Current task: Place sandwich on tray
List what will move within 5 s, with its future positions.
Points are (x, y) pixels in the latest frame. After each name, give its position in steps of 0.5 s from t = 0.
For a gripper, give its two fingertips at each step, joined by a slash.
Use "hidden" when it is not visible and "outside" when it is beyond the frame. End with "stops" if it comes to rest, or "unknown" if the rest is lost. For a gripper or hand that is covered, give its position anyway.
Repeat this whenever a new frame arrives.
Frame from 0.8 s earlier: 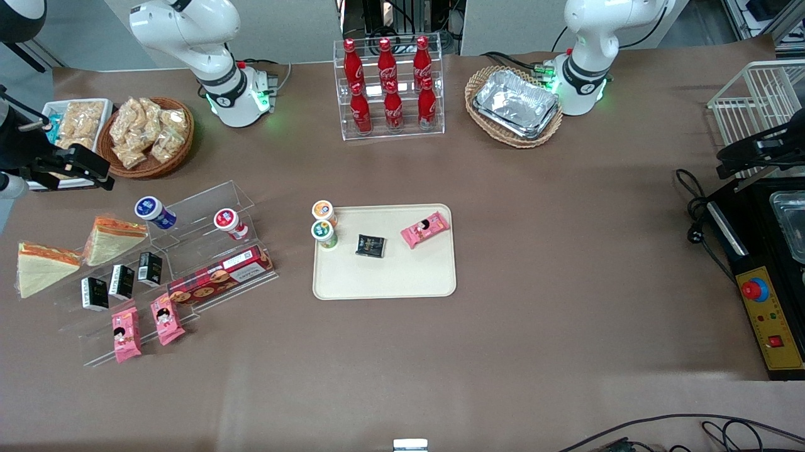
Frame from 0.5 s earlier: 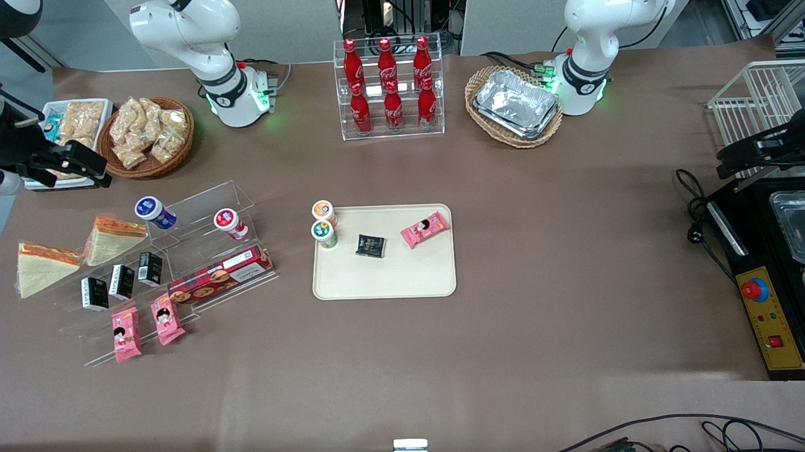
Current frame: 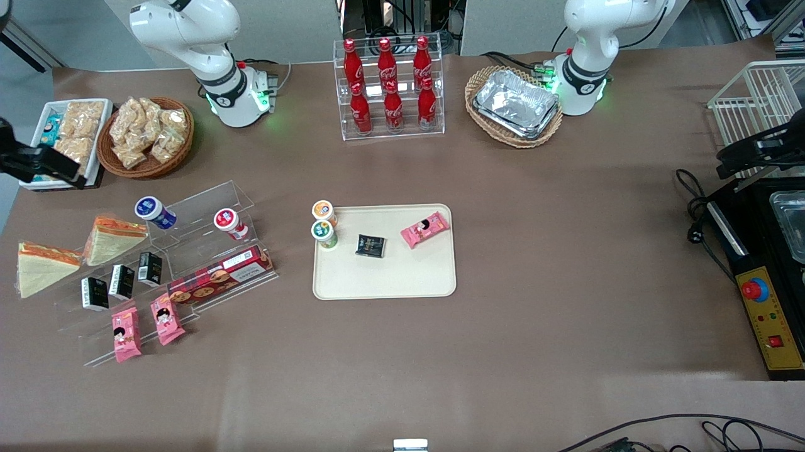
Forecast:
left gripper: (79, 168)/(83, 185) outside outside outside outside (6, 232)/(6, 270) (29, 230)/(30, 266) (32, 234)/(32, 269) (36, 238)/(36, 273) (35, 247)/(42, 270) (25, 250)/(32, 267)

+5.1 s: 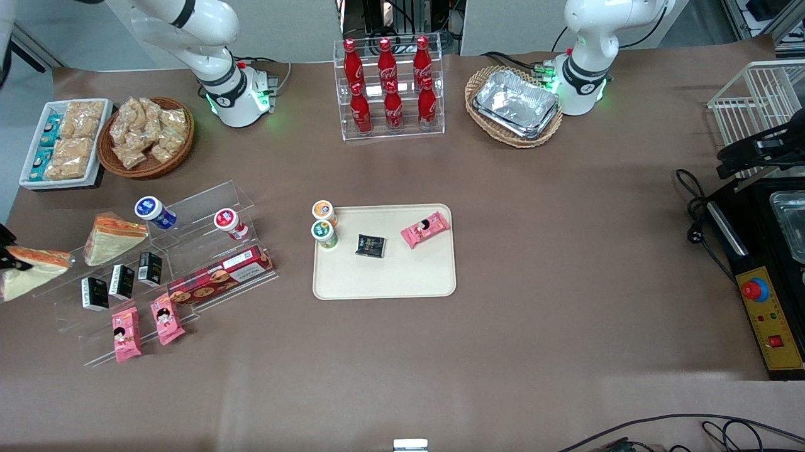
wrapped triangular sandwich: (34, 270) (37, 253) (97, 240) (206, 228) (291, 233) (352, 253) (377, 267) (380, 272) (379, 275) stops
left gripper: (23, 250)/(30, 266) (24, 233)/(32, 249) (85, 221)/(93, 236) (196, 212)/(202, 228) (284, 219)/(287, 235) (351, 242)/(349, 257) (379, 257)/(375, 270) (381, 263)/(377, 277) (379, 264)/(373, 284) (374, 261)/(365, 290) (363, 243)/(352, 273)

